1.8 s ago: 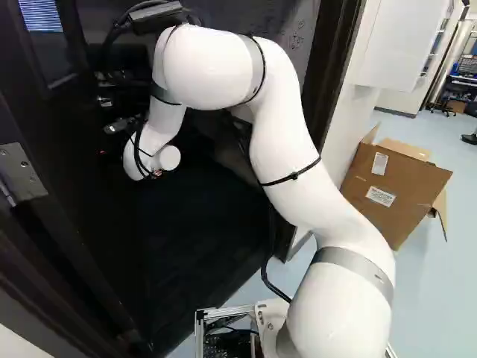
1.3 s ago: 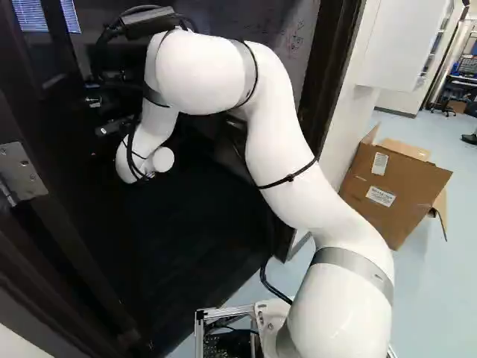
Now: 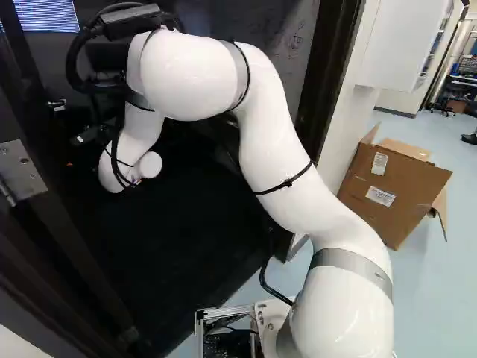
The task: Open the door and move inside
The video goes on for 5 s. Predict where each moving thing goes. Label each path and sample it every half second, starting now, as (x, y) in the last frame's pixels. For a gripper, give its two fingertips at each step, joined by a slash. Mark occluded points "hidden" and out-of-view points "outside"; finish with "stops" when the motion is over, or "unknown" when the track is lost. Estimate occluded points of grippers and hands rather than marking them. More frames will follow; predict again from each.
robot's right gripper: (70, 164)/(103, 146) (65, 166)/(98, 147) (65, 166)/(98, 147) (65, 166)/(98, 147) (72, 166)/(105, 147) (80, 165)/(113, 147) (90, 165)/(122, 147) (102, 166)/(134, 148) (115, 168)/(146, 150) (129, 168)/(160, 151) (145, 166)/(176, 151)

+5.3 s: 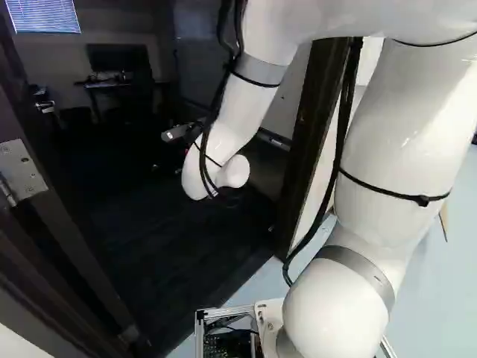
dark brown door with window: (43, 156) (43, 156) (43, 156) (43, 156) (43, 156) (44, 156) (47, 158) (53, 160) (58, 162) (63, 164) (67, 168)
robot's right gripper: (155, 165)/(186, 151) (172, 163)/(203, 152) (187, 161)/(218, 152) (200, 161)/(231, 153) (213, 161)/(243, 154) stops

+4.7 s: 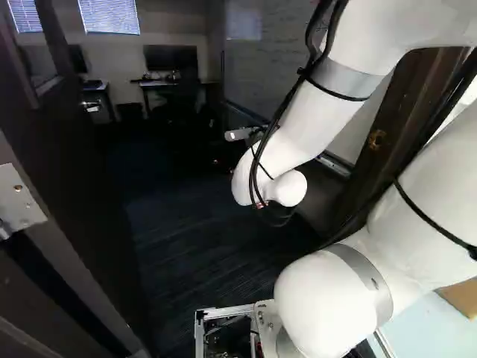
dark brown door with window: (66, 166) (68, 170) (72, 176) (78, 183) (76, 189) (75, 195) (73, 203) (70, 212) (64, 225) (57, 239) (49, 257)

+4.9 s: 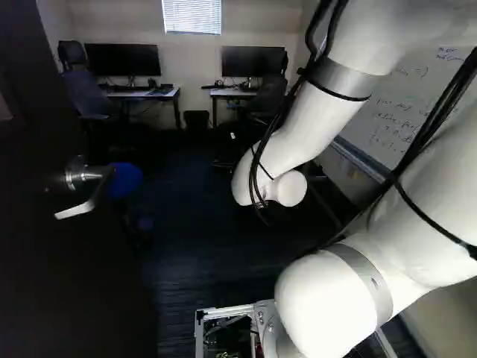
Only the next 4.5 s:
dark brown door with window: (52, 250) (36, 287) (27, 309) (22, 321) (19, 328) stops
robot's right gripper: (215, 160)/(246, 154) (215, 160)/(246, 154) (215, 160)/(246, 154) (215, 160)/(246, 154) (215, 160)/(246, 154) (215, 160)/(246, 154) (221, 160)/(252, 155) (236, 161)/(267, 158) (245, 162)/(278, 160) (247, 162)/(279, 161)

